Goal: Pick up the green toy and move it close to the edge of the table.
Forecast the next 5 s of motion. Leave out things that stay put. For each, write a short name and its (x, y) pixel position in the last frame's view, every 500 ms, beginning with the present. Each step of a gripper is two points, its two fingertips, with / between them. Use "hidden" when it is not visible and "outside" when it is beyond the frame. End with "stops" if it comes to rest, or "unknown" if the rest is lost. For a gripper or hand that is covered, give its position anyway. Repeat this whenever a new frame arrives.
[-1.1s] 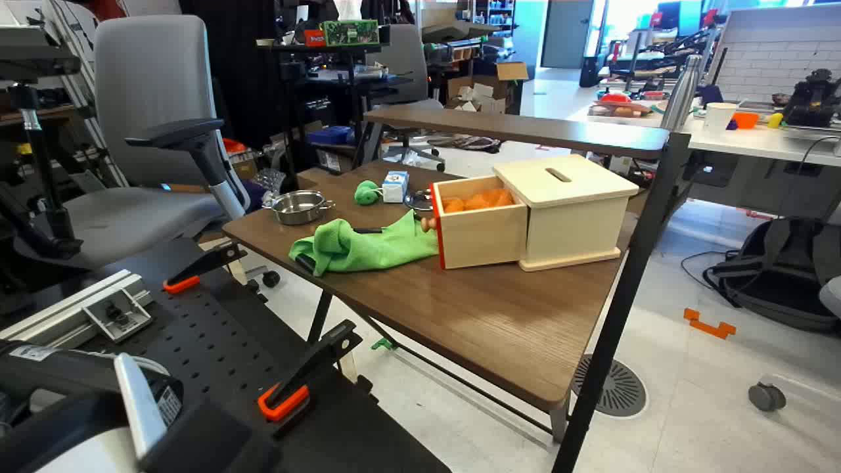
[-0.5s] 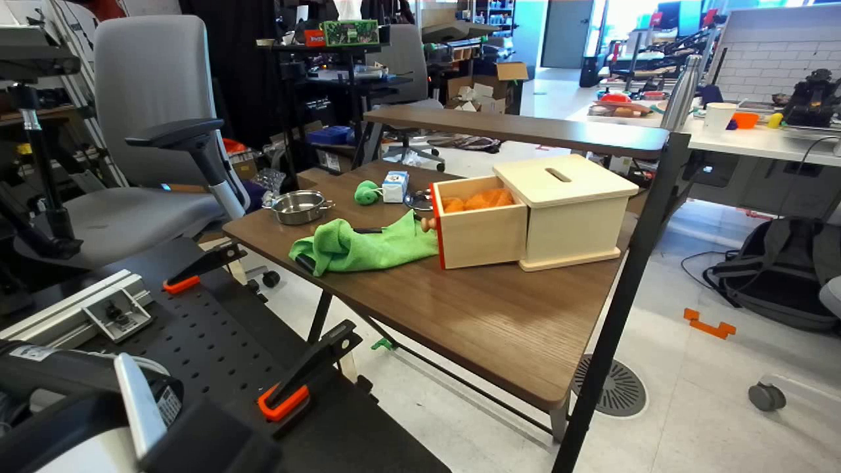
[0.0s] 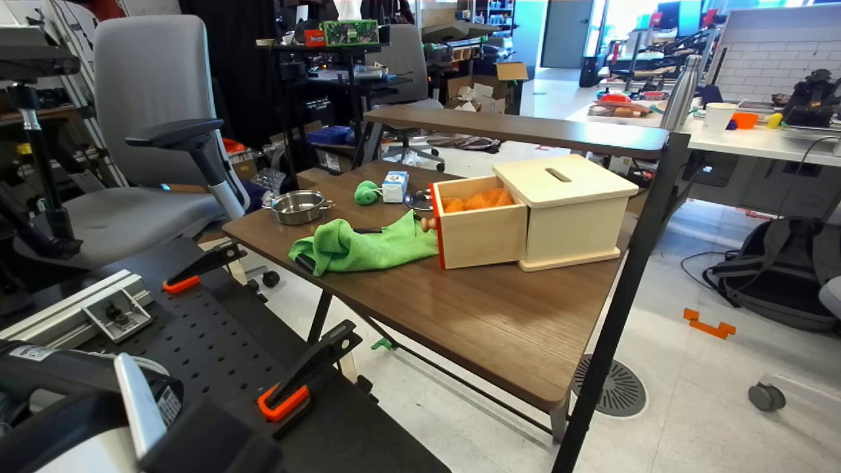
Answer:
green plush toy: (367, 192) (367, 192) (367, 192) (367, 192) (367, 192) (367, 192) (367, 192) (367, 193) (365, 192) (342, 176) (315, 158)
gripper: outside outside (294, 44)/(270, 30) (326, 102)/(308, 84) (356, 137)/(338, 119) (366, 170)/(349, 153) (369, 182)/(353, 167) (372, 196)/(360, 184) (369, 192)/(366, 189) (354, 179)/(353, 178) (318, 145)/(317, 145)

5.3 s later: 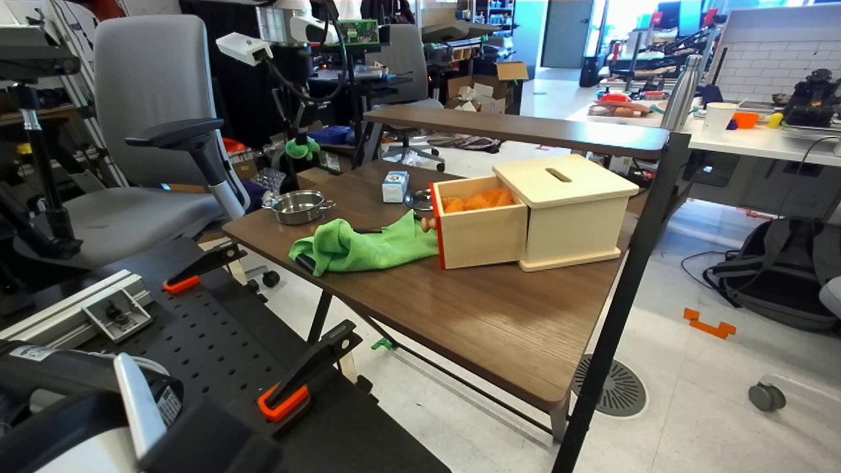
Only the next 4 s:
green plush toy: (301, 148) (279, 162) (276, 157) (287, 152) (301, 171) (294, 197) (286, 223) (280, 236) (276, 239)
gripper: (303, 143)/(301, 142) (285, 162)/(283, 161) (262, 153)/(260, 152) (293, 141)/(292, 140) (304, 167)/(303, 166) (300, 201)/(299, 200) (299, 215)/(298, 214) (308, 221)/(300, 209) (308, 204)/(293, 185)

